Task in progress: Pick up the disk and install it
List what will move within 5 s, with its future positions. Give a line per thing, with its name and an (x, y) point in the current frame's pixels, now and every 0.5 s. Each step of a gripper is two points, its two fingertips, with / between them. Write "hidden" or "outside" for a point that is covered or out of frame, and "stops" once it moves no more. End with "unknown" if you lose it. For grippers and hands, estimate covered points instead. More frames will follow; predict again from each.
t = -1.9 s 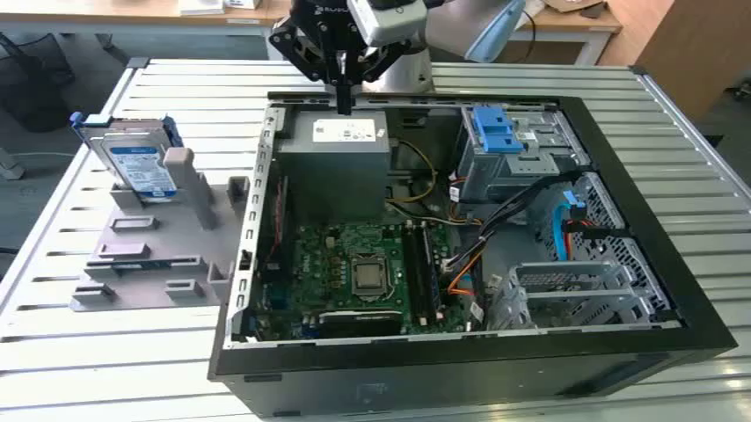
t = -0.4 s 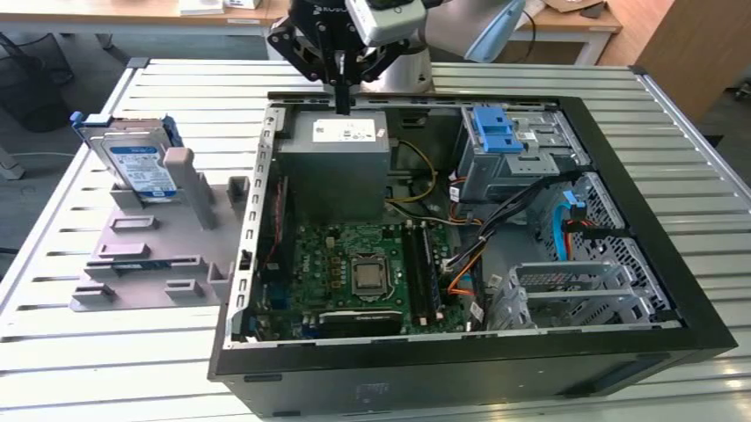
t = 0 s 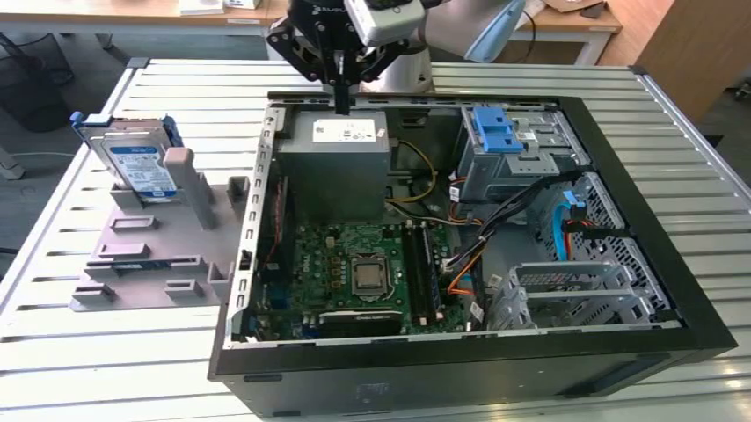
gripper: (346, 112)/(345, 112) (344, 112)/(344, 112) (342, 112)/(341, 112) (341, 112)/(340, 112) (340, 112)/(339, 112) (339, 112)/(339, 112) (335, 113)/(334, 113) (334, 113)/(333, 113) stops

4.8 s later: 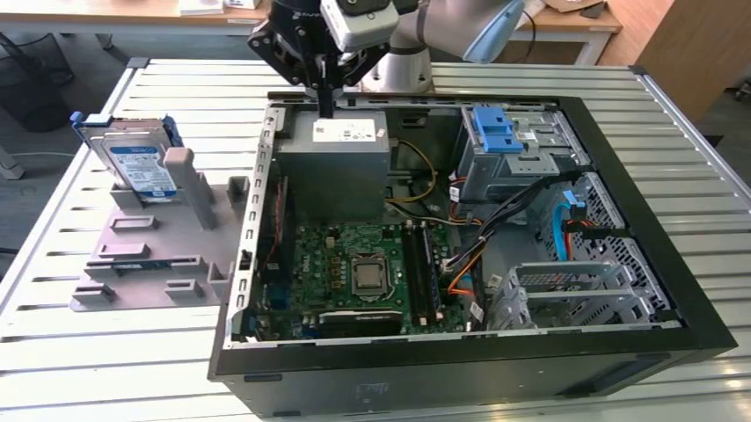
gripper: (330, 115)/(330, 115) (328, 116)/(327, 116) (324, 117)/(324, 117) (321, 117)/(320, 117) (315, 116)/(315, 116) (309, 114)/(308, 114) (302, 111)/(302, 111) (297, 109)/(296, 109) (293, 109)/(293, 109) stops

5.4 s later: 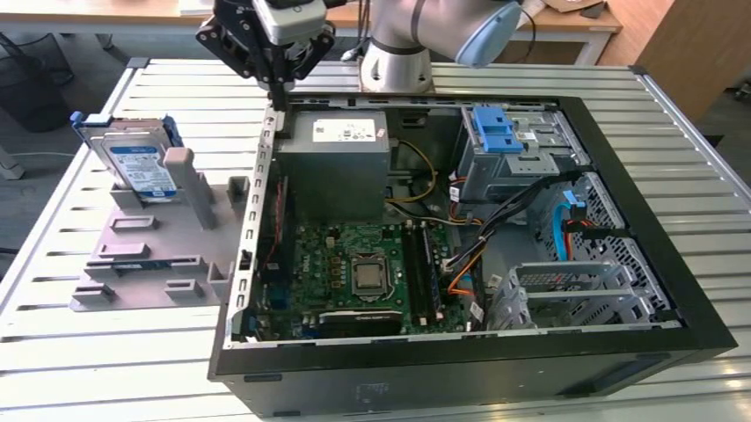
gripper: (285, 109)/(285, 109) (278, 108)/(278, 108) (271, 109)/(271, 108) (264, 109)/(264, 109) (259, 109)/(258, 109) (254, 109)/(253, 109) (250, 109)/(249, 109) (246, 109)/(245, 109) (241, 108)/(240, 108) (235, 107)/(234, 107) (228, 106)/(228, 106)

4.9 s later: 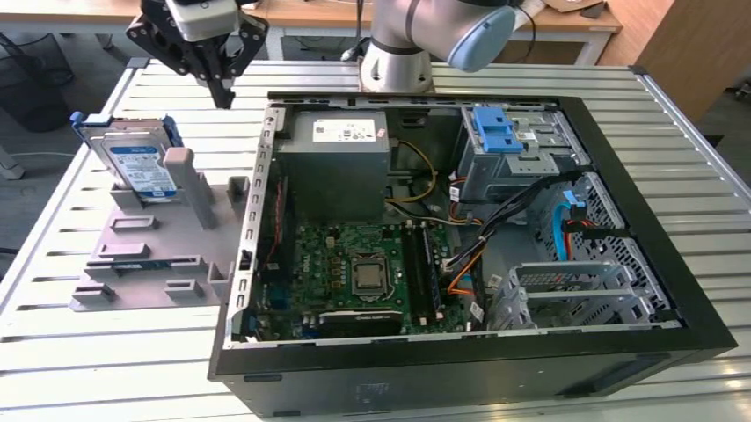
gripper: (230, 106)/(229, 106) (223, 105)/(223, 105) (218, 105)/(218, 105) (215, 105)/(214, 105) (214, 105)/(214, 105) (213, 105)/(213, 105) (208, 104)/(208, 104) (204, 104)/(203, 104) (198, 104)/(198, 104) (194, 105)/(193, 105) (190, 105)/(189, 105)

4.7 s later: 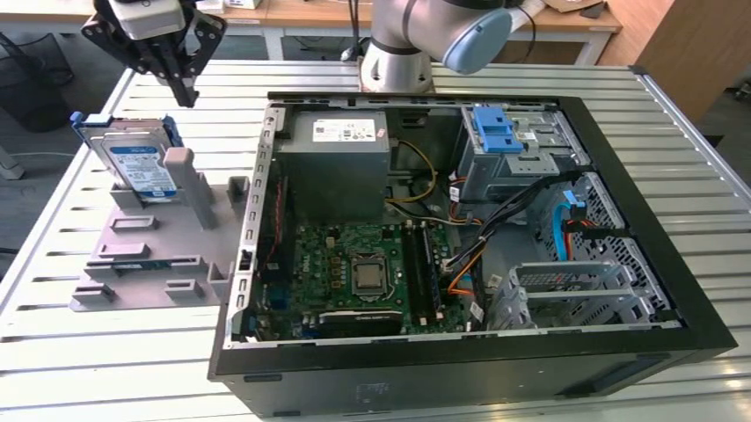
gripper: (192, 105)/(191, 105) (188, 105)/(187, 105) (183, 105)/(183, 104) (176, 105)/(176, 105) (170, 105)/(169, 105) (166, 101)/(166, 101) (161, 101)/(161, 101) (158, 101)/(158, 101) (155, 100)/(154, 100) stops

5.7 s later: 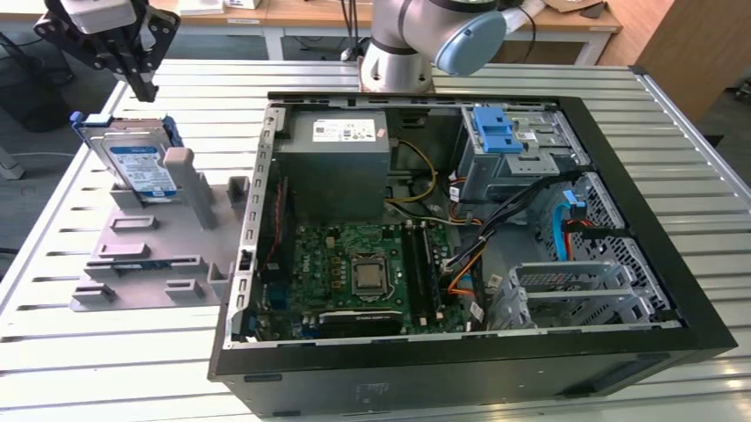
gripper: (152, 100)/(151, 100) (145, 100)/(144, 100) (138, 100)/(138, 100) (129, 101)/(128, 101) (124, 104)/(124, 104) (118, 105)/(117, 105) (109, 106)/(109, 106) (102, 105)/(102, 105) (97, 105)/(96, 105) stops

